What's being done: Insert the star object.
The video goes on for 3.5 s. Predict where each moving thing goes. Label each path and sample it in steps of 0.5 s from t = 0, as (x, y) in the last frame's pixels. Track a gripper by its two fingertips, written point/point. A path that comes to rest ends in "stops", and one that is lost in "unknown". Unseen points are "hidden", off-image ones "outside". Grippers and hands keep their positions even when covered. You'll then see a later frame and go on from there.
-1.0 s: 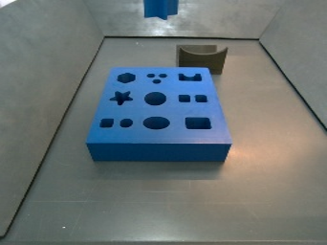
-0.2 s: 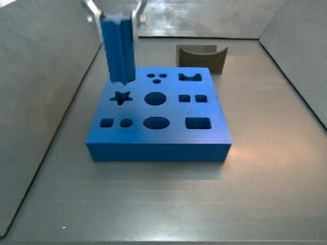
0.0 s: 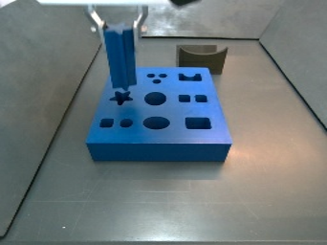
blue star-shaped peg: (121, 58) (121, 74) (116, 73) (117, 73) (119, 73) (119, 79) (118, 86) (118, 91)
robot gripper: (106, 51)/(136, 50) (107, 68)/(135, 68) (102, 65)/(129, 68) (104, 63)/(130, 69) (106, 64)/(132, 70) (106, 72)/(132, 78) (106, 79)/(131, 85) (106, 85)/(130, 91)

